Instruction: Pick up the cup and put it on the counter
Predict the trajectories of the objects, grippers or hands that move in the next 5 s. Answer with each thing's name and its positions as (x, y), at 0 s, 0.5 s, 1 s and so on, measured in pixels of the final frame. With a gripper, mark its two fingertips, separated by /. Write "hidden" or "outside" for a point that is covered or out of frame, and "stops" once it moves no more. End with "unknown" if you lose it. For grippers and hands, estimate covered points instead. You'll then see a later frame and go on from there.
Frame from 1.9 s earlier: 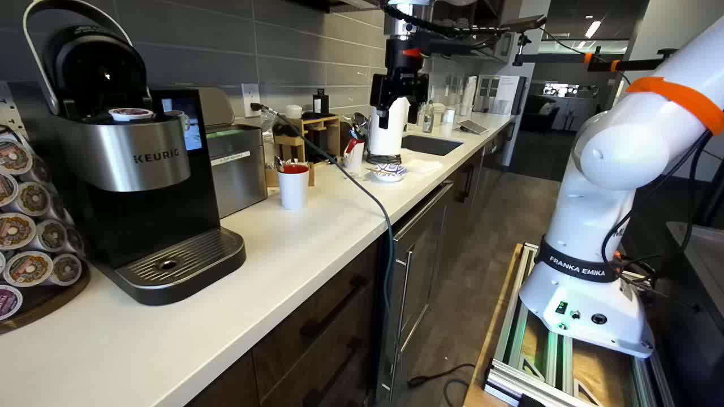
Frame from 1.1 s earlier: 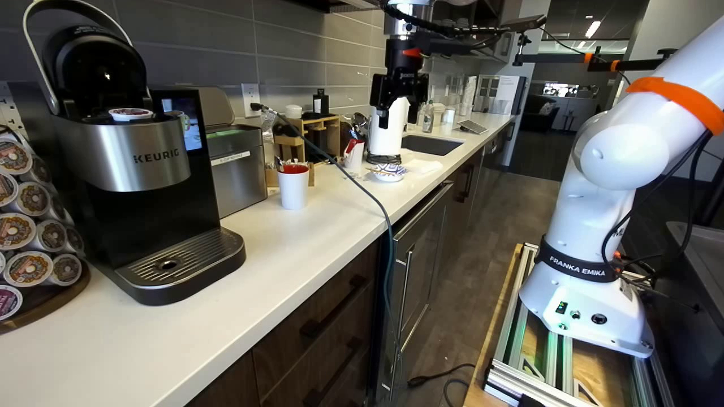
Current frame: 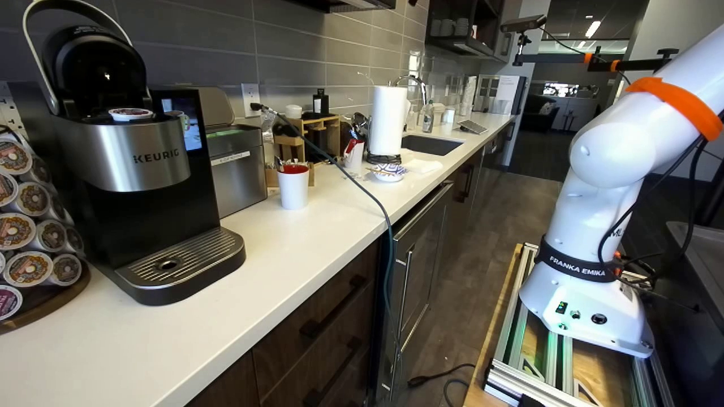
gripper: (411, 2)/outside outside outside outside outside outside outside outside outside outside outside

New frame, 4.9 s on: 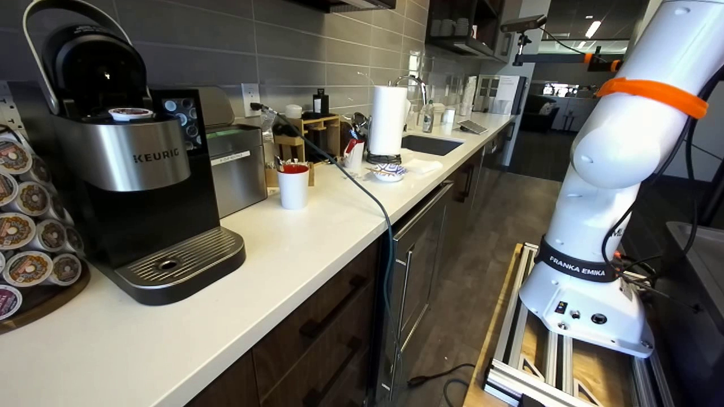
patterned white paper cup: hidden hidden (391, 62) (386, 85) (369, 107) (330, 160) (334, 179) (336, 191) (332, 197) (328, 202) (322, 203)
gripper: outside outside (407, 37)/(406, 37) (401, 68)/(400, 68) (386, 91)/(385, 91) (344, 149)/(343, 149) (356, 177)/(355, 177) (354, 177)/(353, 177) (348, 186)/(347, 186) (345, 188)/(343, 188) (338, 190)/(336, 190)

